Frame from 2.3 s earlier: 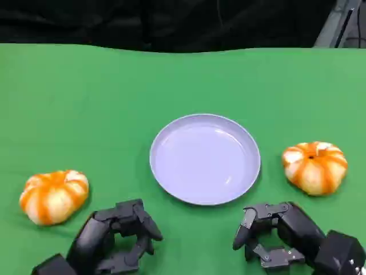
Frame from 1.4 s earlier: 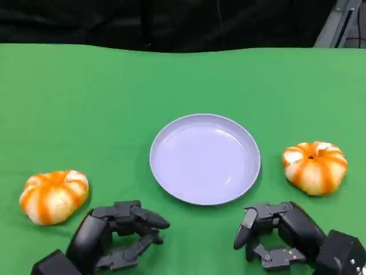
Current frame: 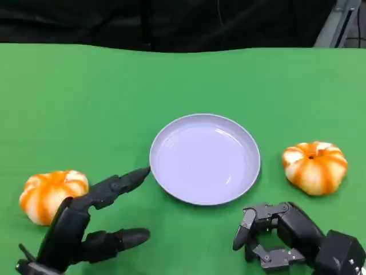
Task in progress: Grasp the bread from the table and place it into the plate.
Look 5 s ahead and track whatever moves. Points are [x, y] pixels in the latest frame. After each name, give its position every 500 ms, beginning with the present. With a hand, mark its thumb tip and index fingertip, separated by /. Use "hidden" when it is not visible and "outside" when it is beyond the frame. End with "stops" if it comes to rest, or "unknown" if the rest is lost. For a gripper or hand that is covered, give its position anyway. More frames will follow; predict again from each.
round orange-striped bread: [54, 197] [54, 197] [54, 197] [54, 197] [54, 197] [54, 197] [54, 197] [55, 195] [56, 192] [56, 191] [58, 190]
left robot hand: [149, 234]/[150, 169] [129, 224]/[127, 165] [109, 215]/[105, 161] [94, 213]/[86, 158] [80, 213]/[69, 156] [70, 214]/[56, 155] [72, 219]/[60, 164] [71, 219]/[59, 169] [70, 215]/[58, 169] [71, 214]/[62, 171] [70, 211]/[67, 173]

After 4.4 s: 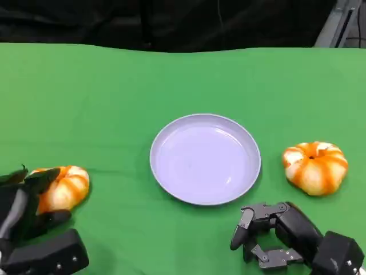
round orange-striped bread: [56, 191] [58, 190] [59, 189] [57, 187] [54, 186] [65, 185] [77, 172] [90, 161] [106, 148] [119, 140] [142, 134]
left robot hand: [71, 214]/[60, 170] [70, 212]/[66, 173] [69, 210]/[72, 175] [66, 210]/[68, 179] [67, 212]/[65, 181] [75, 213]/[74, 182] [85, 201]/[85, 171] [97, 190]/[98, 161] [114, 178]/[114, 155] [126, 170]/[126, 149] [148, 165]/[150, 147]

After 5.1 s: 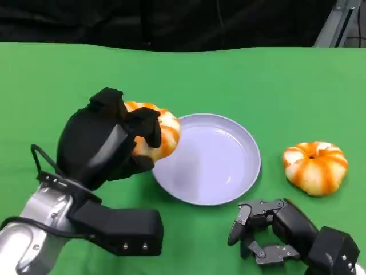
round orange-striped bread: [148, 132] [168, 132] [185, 133] [201, 134] [209, 140] [212, 149] [211, 154] [210, 160] stops
left robot hand: [153, 164]/[156, 147] [173, 163]/[177, 145] [190, 161]/[195, 142] [204, 159]/[211, 138] [208, 159]/[222, 137] [205, 160]/[231, 136] [206, 157]/[228, 128] [208, 154]/[226, 119] [201, 146]/[215, 106] [191, 137]/[201, 91] [173, 143]/[184, 94]
right robot hand: [244, 238]/[229, 245] [242, 238]/[226, 244] [239, 237]/[223, 244] [236, 237]/[220, 244] stops

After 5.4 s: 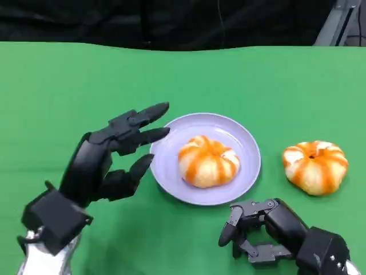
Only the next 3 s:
left robot hand: [153, 155]/[169, 105] [121, 190]/[137, 138] [120, 206]/[136, 155] [127, 224]/[145, 175] [142, 227]/[152, 183] [146, 227]/[156, 198] [135, 232]/[155, 234]

